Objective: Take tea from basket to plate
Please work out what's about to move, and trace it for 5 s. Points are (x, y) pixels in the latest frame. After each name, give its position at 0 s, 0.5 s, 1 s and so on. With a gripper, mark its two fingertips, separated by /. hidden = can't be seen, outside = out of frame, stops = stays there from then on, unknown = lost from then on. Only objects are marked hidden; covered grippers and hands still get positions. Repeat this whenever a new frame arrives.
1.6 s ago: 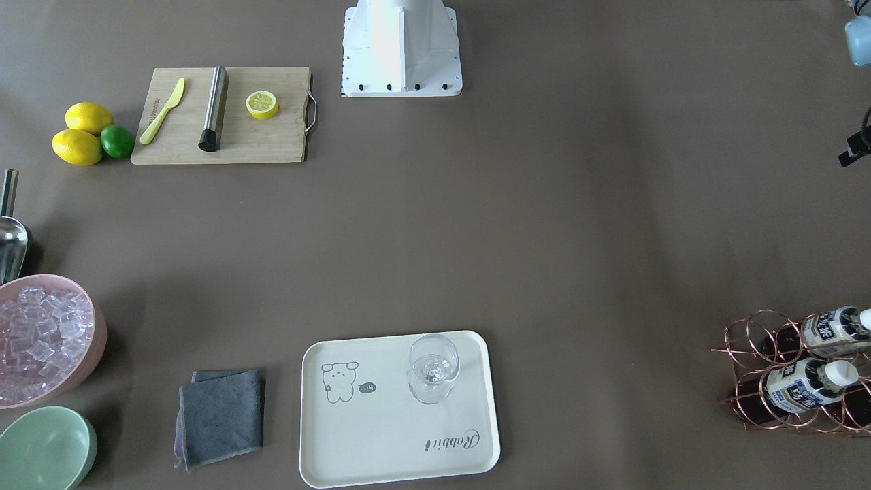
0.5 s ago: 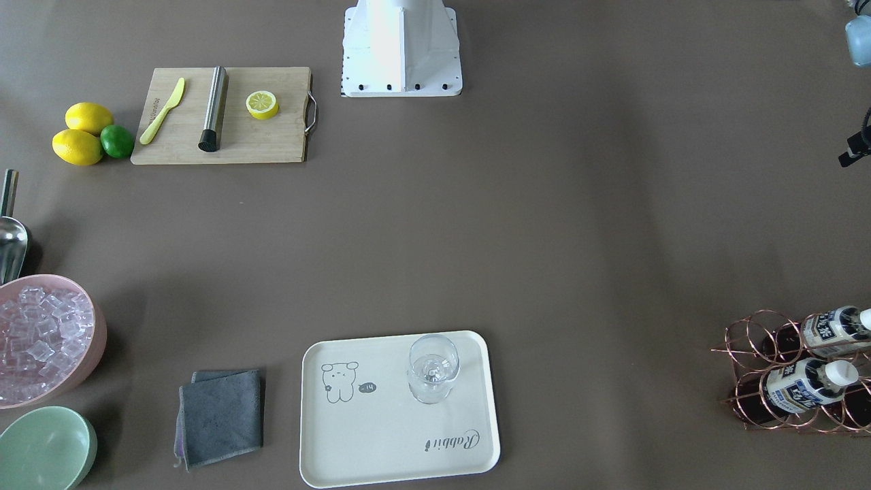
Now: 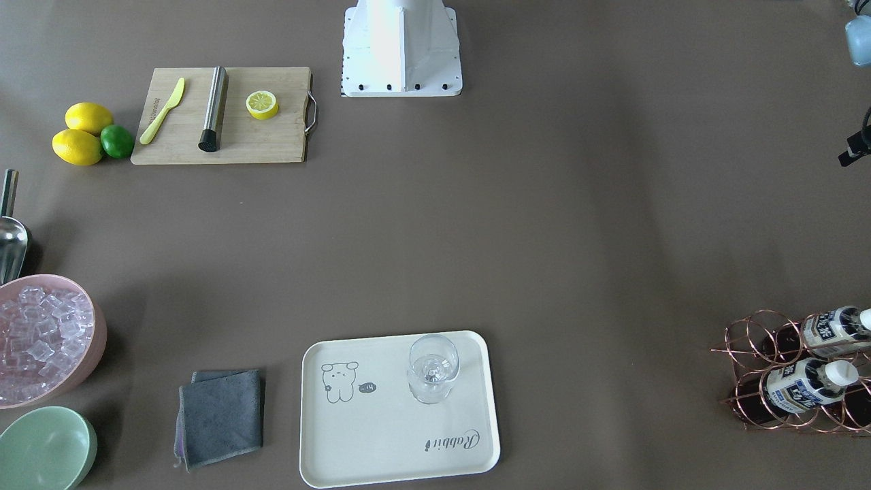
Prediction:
robot's left gripper: outside/(852, 160) outside/(856, 160) outside/(863, 169) outside outside outside outside outside outside outside outside

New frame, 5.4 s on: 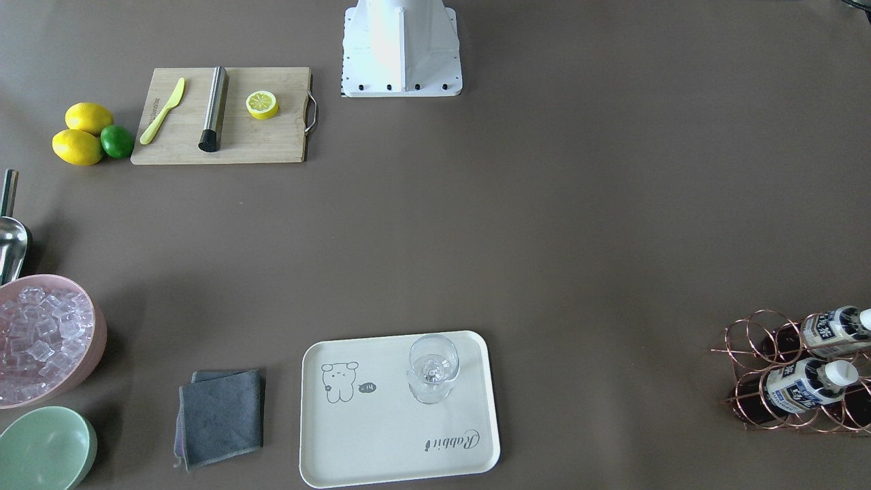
tea bottle with white cap: (796, 389) (796, 389) (799, 384) (805, 373) (779, 346) (683, 289) (584, 227) (474, 154) (410, 176) (384, 186) (364, 193)
copper wire basket: (811, 373) (811, 373) (814, 367) (820, 352) (797, 322) (710, 261) (620, 198) (517, 126) (454, 157) (430, 172) (413, 183)
tea bottle with white cap: (821, 335) (821, 335) (824, 330) (833, 317) (809, 289) (716, 228) (621, 165) (517, 96) (450, 130) (427, 143) (411, 151)
tea bottle with white cap: (870, 402) (870, 402) (870, 402) hidden hidden hidden (692, 217) (577, 148) (511, 170) (486, 182) (467, 191)
robot's left gripper: outside outside outside outside outside (853, 190)/(862, 203) (669, 123)/(675, 135) (544, 82)/(547, 94) (468, 57)/(471, 69) (431, 73)/(432, 84) (418, 84)/(419, 95)
robot's right gripper: outside outside outside (17, 190)/outside (80, 167)/(31, 224) (129, 152)/(85, 212) (154, 149)/(119, 207) (158, 162)/(122, 216) (187, 166)/(148, 220) (231, 173)/(195, 223) (245, 171)/(211, 221)

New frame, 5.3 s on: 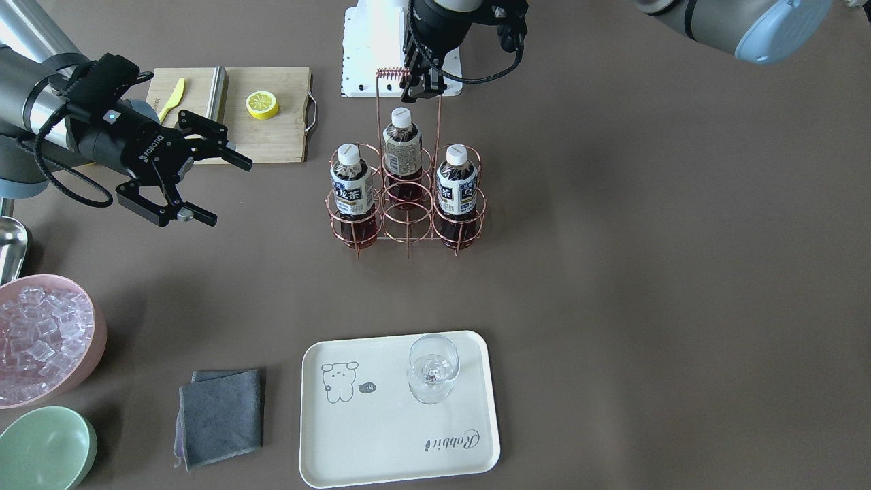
tea bottle with white cap: (354, 196) (359, 200) (358, 197) (351, 184) (351, 188) (352, 188) (353, 188) (353, 186) (352, 182) (350, 178) (349, 175)
copper wire basket: (404, 188) (409, 184) (407, 178) (397, 168) (398, 169) (398, 168) (398, 168) (399, 166) (398, 162) stops
tea bottle with white cap: (403, 155) (402, 153) (399, 150) (394, 144) (394, 143) (395, 144) (396, 144) (395, 142) (394, 138) stops
tea bottle with white cap: (457, 196) (462, 189) (460, 185) (452, 185) (453, 182) (453, 182) (453, 182) (453, 181) (451, 178) stops
robot's right gripper: (251, 169)/(218, 219) (257, 168)/(225, 218) (270, 165)/(240, 215) (296, 161)/(270, 213) (304, 161)/(278, 213) (326, 150)/(305, 201) (345, 134)/(328, 185) (348, 127)/(333, 179) (351, 131)/(335, 182) (358, 132)/(344, 181) (360, 137)/(348, 178)

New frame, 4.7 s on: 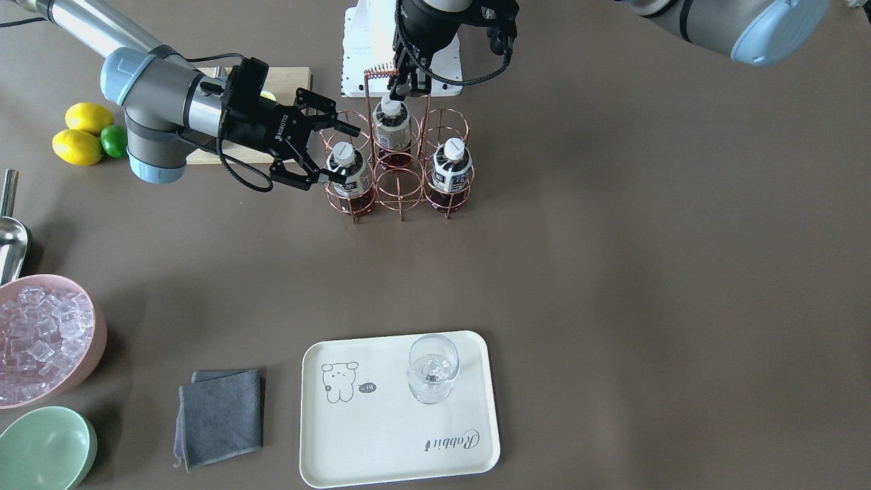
tea bottle with white cap: (350, 176) (349, 174) (348, 172) (346, 169) (333, 161) (321, 153) (290, 225) (259, 296) (236, 360) (274, 364) (312, 367)
copper wire basket: (397, 157) (397, 156) (397, 155) (397, 154) (392, 158) (387, 162) (410, 166) (433, 170) (467, 182) (581, 255) (696, 328)
tea bottle with white cap: (392, 132) (393, 132) (394, 132) (394, 132) (390, 136) (385, 140) (408, 143) (432, 145) (466, 155) (582, 225) (698, 296)
tea bottle with white cap: (449, 173) (450, 173) (450, 174) (450, 175) (445, 179) (441, 184) (467, 188) (492, 192) (528, 205) (647, 278) (766, 351)
robot's left gripper: (396, 94)/(397, 104) (396, 93)/(397, 104) (396, 93)/(397, 104) (396, 92)/(397, 102) (395, 92)/(396, 103) (396, 90)/(396, 101) (397, 87)/(399, 98) (440, 87)/(442, 98) (570, 117)/(573, 129) (752, 179)/(758, 193) (857, 286)/(865, 300)
robot's right gripper: (359, 135)/(346, 180) (360, 139)/(349, 176) (357, 148)/(352, 165) (354, 134)/(349, 152) (348, 125)/(341, 144) (326, 109)/(318, 131) (293, 138)/(281, 161) (251, 277)/(232, 301) (242, 376)/(218, 398) (301, 383)/(278, 402) (332, 366)/(310, 383)

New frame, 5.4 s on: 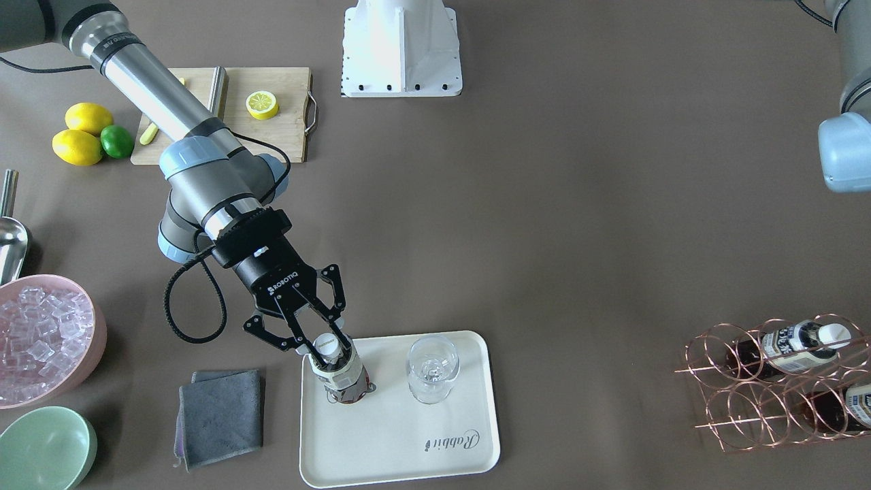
copper wire basket: (784, 385) (798, 391) (812, 397) (825, 403) stops
tea bottle with white cap: (788, 350) (803, 354) (818, 358) (832, 362) stops
robot's left gripper: outside outside outside outside outside outside outside outside outside outside/(865, 154) outside/(849, 159)
robot's right gripper: (345, 350)/(325, 366) (347, 347)/(325, 364) (349, 334)/(290, 378) (287, 357)/(225, 414) (226, 348)/(171, 407) (170, 374)/(112, 420) (59, 375)/outside outside outside outside outside

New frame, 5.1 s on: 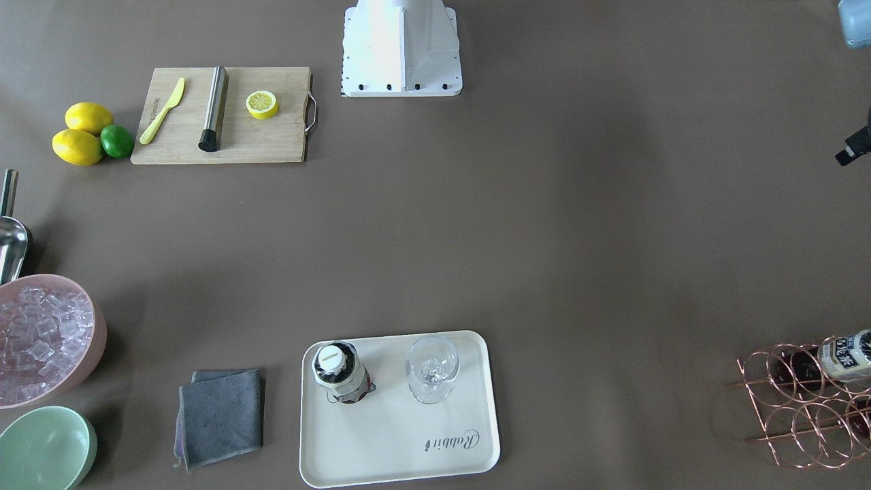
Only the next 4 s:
robot's left gripper: outside/(847, 158) outside/(851, 153) outside/(855, 142) outside/(863, 131) outside/(869, 132) outside/(870, 135) outside outside outside

